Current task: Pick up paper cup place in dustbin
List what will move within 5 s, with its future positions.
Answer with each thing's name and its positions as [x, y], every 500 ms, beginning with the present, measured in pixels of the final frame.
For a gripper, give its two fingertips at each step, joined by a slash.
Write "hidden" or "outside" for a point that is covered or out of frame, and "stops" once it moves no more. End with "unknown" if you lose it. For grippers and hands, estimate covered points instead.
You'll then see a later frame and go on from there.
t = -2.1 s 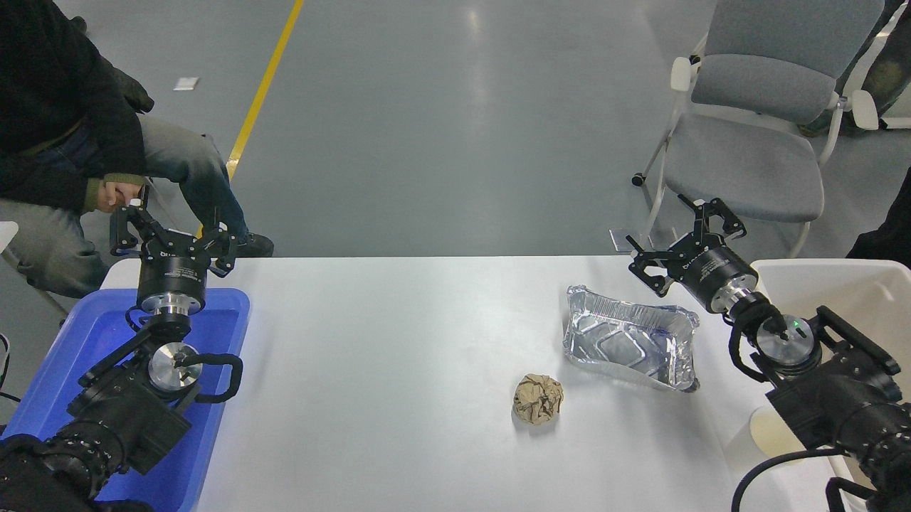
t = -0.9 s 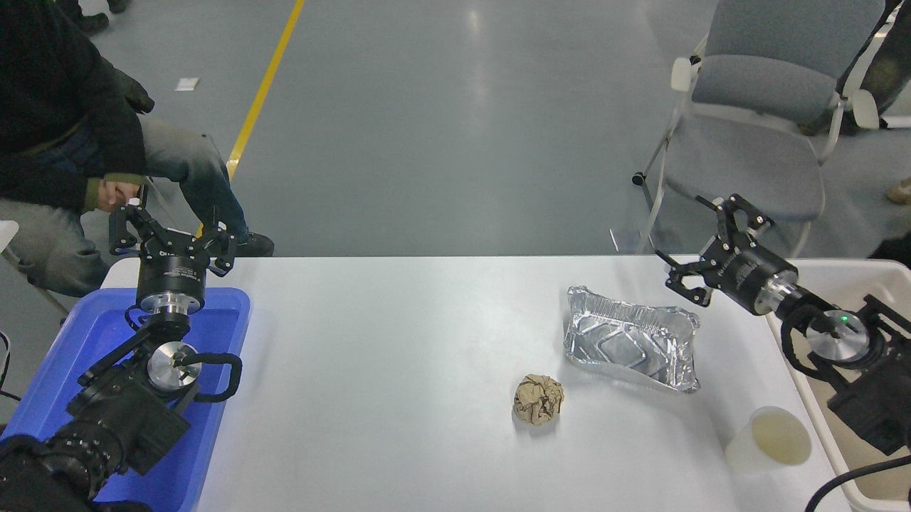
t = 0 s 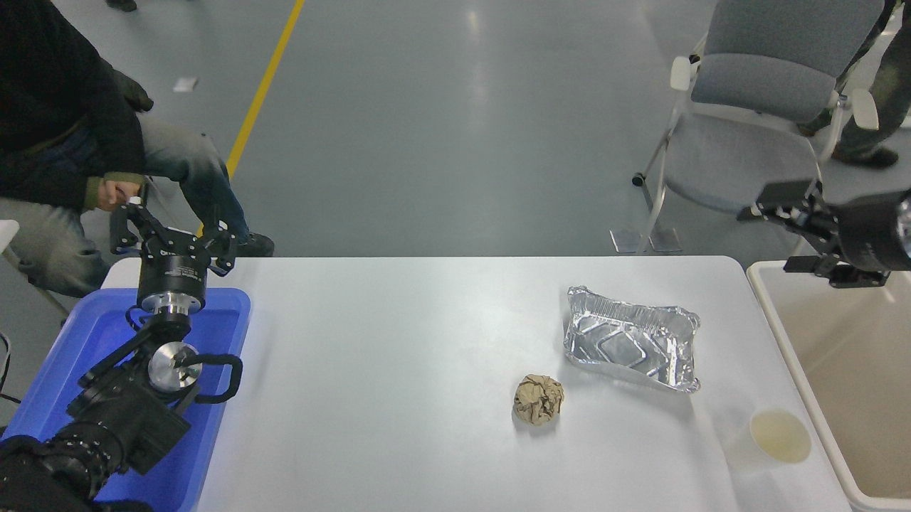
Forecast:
robot's right gripper: [740, 219]/[782, 265] [769, 265]/[843, 284] [770, 286]/[858, 282] [738, 285]/[828, 276] [789, 319]/[882, 312] [833, 386]/outside [804, 429]/[876, 423] [789, 428]/[856, 422] [783, 429]/[849, 423] [785, 439]/[828, 435] [802, 443]/[802, 443]

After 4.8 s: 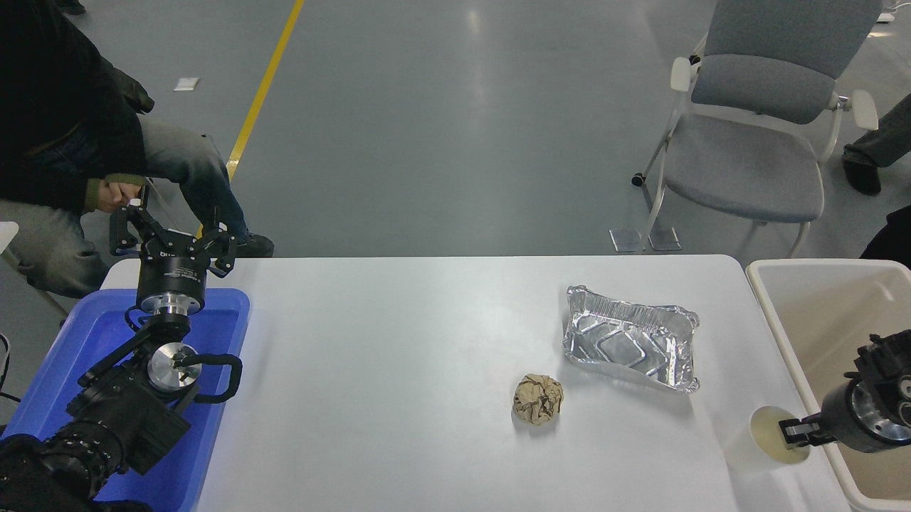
white paper cup: [769, 439] [774, 437] [805, 384] [849, 246] [896, 152] [908, 173] [910, 142] hidden hidden hidden [893, 379]
robot's right gripper: [803, 442]/[803, 442] [799, 439]/[799, 439] [826, 391]/[826, 391] [879, 249]/[879, 249] outside outside outside outside outside outside outside/[902, 415]

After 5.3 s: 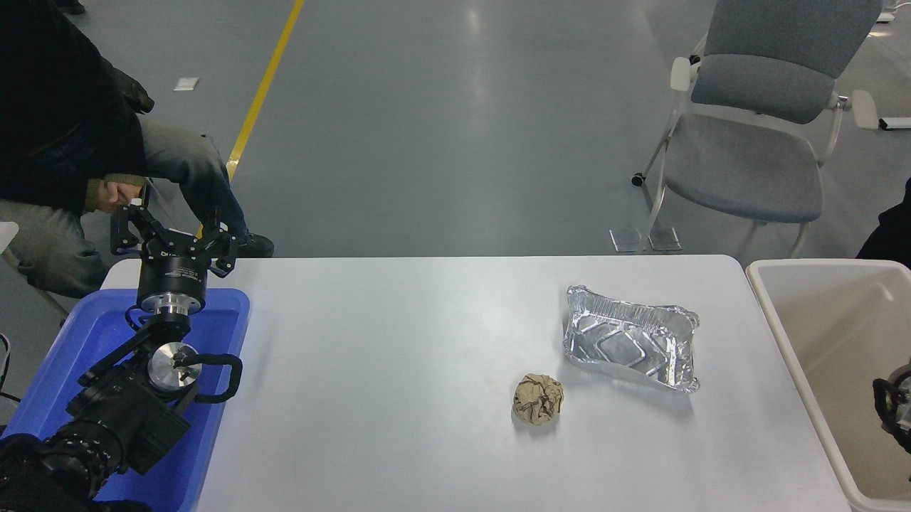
robot's right gripper: outside/[897, 407] [877, 277]/[880, 334] [841, 236]/[886, 282] [795, 209]/[866, 230] [697, 207]/[777, 205] [663, 221]/[749, 210] [673, 121]/[772, 107] [678, 223]/[763, 211] [691, 308]/[770, 290] [696, 313]/[774, 295] unknown

